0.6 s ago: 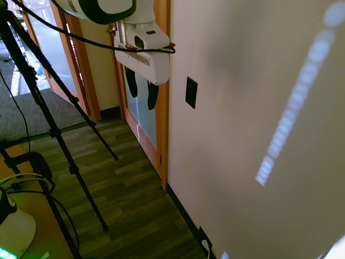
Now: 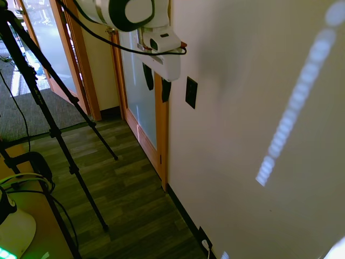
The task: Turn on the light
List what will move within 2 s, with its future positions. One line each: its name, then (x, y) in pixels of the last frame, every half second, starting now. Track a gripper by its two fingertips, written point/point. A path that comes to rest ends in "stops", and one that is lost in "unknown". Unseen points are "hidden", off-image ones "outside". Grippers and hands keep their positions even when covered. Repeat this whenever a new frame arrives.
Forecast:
robot gripper: (151, 90)/(164, 102) (175, 92)/(187, 103) (181, 92)/(191, 103) (185, 94)/(194, 102) (186, 96)/(192, 101)

